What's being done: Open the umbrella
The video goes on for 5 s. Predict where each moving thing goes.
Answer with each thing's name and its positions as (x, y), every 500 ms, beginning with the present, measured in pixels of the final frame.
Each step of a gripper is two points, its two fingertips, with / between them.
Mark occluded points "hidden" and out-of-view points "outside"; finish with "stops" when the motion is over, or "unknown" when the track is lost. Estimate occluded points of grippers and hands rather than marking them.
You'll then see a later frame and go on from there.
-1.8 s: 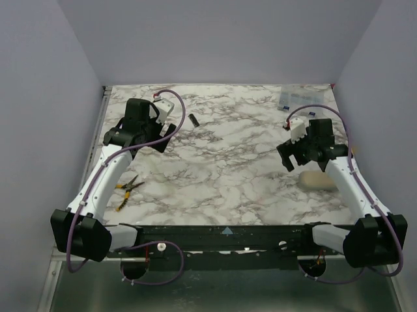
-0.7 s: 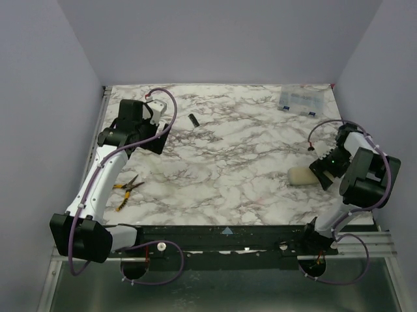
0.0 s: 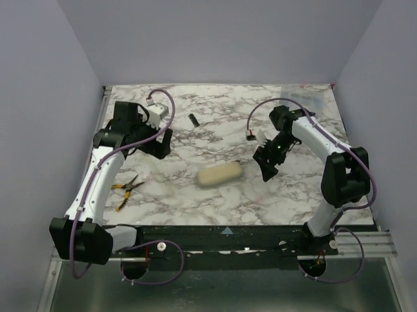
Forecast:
beige zippered umbrella case: (220, 174) (221, 173) (220, 171) (220, 170) (223, 169) (228, 167) stops
robot's left gripper: (151, 140)/(170, 151) (203, 199)/(202, 210) (207, 180)/(209, 188) (199, 164)/(203, 172) (206, 177)/(208, 180) (222, 169)/(225, 172) (217, 184)/(222, 192) (227, 185)/(233, 193) (229, 185)/(229, 185) (227, 182)/(227, 182) (217, 171)/(217, 171)
robot's right gripper: (263, 180)/(269, 168) (243, 150)/(250, 143) (240, 164)/(247, 159) (239, 166)/(245, 161) (227, 165)/(234, 162) (231, 173)/(238, 172) (234, 178)/(240, 177) stops

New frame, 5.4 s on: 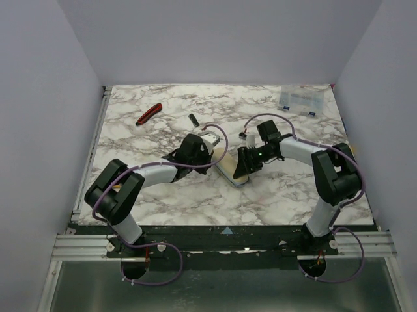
beige zippered umbrella case: (231, 167) (234, 169) (235, 169) (236, 168) (238, 171) (239, 179) (239, 180) (238, 176) (243, 176) (248, 177) (250, 176)
robot's left gripper: (210, 165)/(210, 165) (208, 165)/(208, 165) (212, 169)/(212, 169) (213, 170)/(213, 170) (213, 173)/(213, 173) (215, 176)/(215, 176) (215, 184)/(215, 184) (215, 182)/(215, 182) (219, 184)/(219, 184) (228, 191)/(228, 191) (232, 195)/(232, 195)
robot's right gripper: (236, 177)/(242, 175) (242, 180)/(246, 175) (244, 173)/(254, 160) (240, 179)/(248, 164) (250, 184)/(253, 172) (254, 186)/(251, 173) (253, 184)/(245, 169) (253, 178)/(254, 155) (256, 163)/(272, 156) (253, 178)/(267, 185) (253, 175)/(258, 178)

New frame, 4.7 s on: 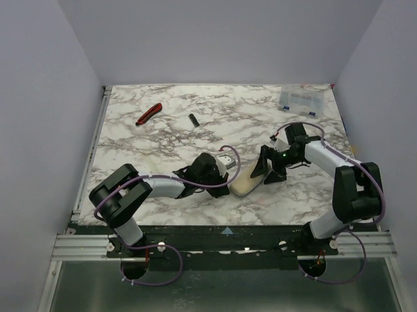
beige zippered umbrella case: (250, 177) (250, 175) (248, 174) (248, 176) (247, 171) (244, 170) (242, 170) (240, 170) (239, 170) (238, 169) (235, 168)
robot's left gripper: (230, 193)/(230, 193) (231, 194)/(231, 194) (227, 186)/(227, 186) (232, 176)/(232, 176) (235, 164)/(235, 164) (220, 155)/(227, 159) (209, 143)/(224, 154) (207, 150)/(223, 158) (213, 160)/(227, 165) (221, 164)/(229, 167) (220, 165)/(222, 165)
robot's right gripper: (251, 176)/(263, 182) (255, 176)/(255, 176) (254, 175)/(254, 175) (253, 176)/(253, 176) (252, 173)/(252, 173) (250, 168)/(254, 168) (242, 161)/(245, 163) (225, 157)/(230, 158) (223, 156)/(229, 158) (224, 155)/(230, 156) (240, 156)/(250, 151)

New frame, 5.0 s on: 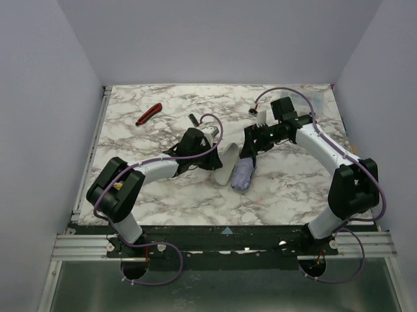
beige zippered umbrella case: (235, 168) (236, 170) (238, 170) (230, 163) (206, 155) (167, 155) (129, 156) (121, 156) stops
lavender folding umbrella: (244, 171) (246, 173) (248, 172) (243, 159) (252, 137) (252, 133) (249, 134) (249, 128) (240, 134) (231, 144) (233, 147)
robot's left gripper: (220, 165)/(222, 165) (221, 169)/(223, 169) (225, 171)/(225, 171) (216, 161)/(216, 161) (194, 152)/(194, 152) (152, 153)/(153, 153) (111, 156)/(112, 156) (102, 142)/(123, 145) (161, 87)/(174, 105) (209, 126)/(210, 142) (216, 138)/(217, 148)
robot's right gripper: (240, 156)/(251, 152) (238, 172)/(252, 171) (248, 171)/(249, 171) (244, 158)/(244, 158) (254, 134)/(254, 134) (253, 133)/(254, 133) (252, 134)/(252, 134) (250, 132)/(250, 131) (246, 124)/(246, 124) (239, 149)/(239, 148) (240, 149)/(240, 149)

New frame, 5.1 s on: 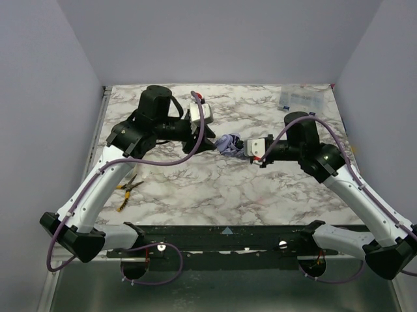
lavender folding umbrella: (233, 147) (233, 150) (228, 152) (232, 160) (231, 163) (233, 169) (230, 165) (233, 171) (235, 176) (235, 180) (235, 183)
robot's left gripper: (216, 138)/(217, 147) (220, 144)/(220, 144) (212, 138)/(212, 138) (196, 106)/(204, 132) (215, 149)/(204, 169) (213, 147)/(206, 155) (199, 137)/(195, 142) (195, 149)/(195, 149) (203, 169)/(203, 169) (204, 172)/(204, 172) (198, 173)/(197, 175)
robot's right gripper: (240, 150)/(240, 150) (241, 154)/(241, 153) (244, 158)/(244, 158) (245, 168)/(245, 168) (242, 173)/(242, 173) (244, 179)/(244, 178) (242, 173)/(242, 172) (244, 183)/(245, 168) (253, 193)/(258, 173) (259, 191)/(261, 179) (264, 192)/(265, 183)

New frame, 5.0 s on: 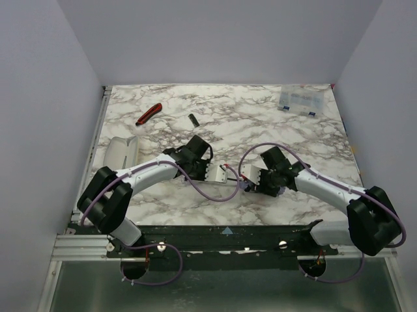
lavender folding umbrella: (235, 183) (234, 178) (229, 179) (225, 176) (224, 173) (221, 161) (209, 107) (207, 70) (209, 70) (209, 70) (197, 70)
robot's left gripper: (198, 173)/(197, 175) (195, 169)/(194, 177) (179, 166)/(178, 171) (167, 163)/(166, 167) (170, 151)/(169, 159) (191, 114)/(198, 139) (176, 97)/(196, 119) (211, 109)/(221, 125) (224, 107)/(237, 117) (232, 114)/(233, 115) (220, 117)/(223, 118)
robot's right gripper: (264, 192)/(265, 183) (260, 187)/(261, 179) (266, 191)/(267, 182) (267, 188)/(268, 179) (266, 189)/(267, 180) (259, 189)/(261, 182) (235, 150)/(239, 145) (228, 143)/(229, 138) (228, 144)/(228, 138) (228, 145)/(228, 138) (229, 132)/(235, 117)

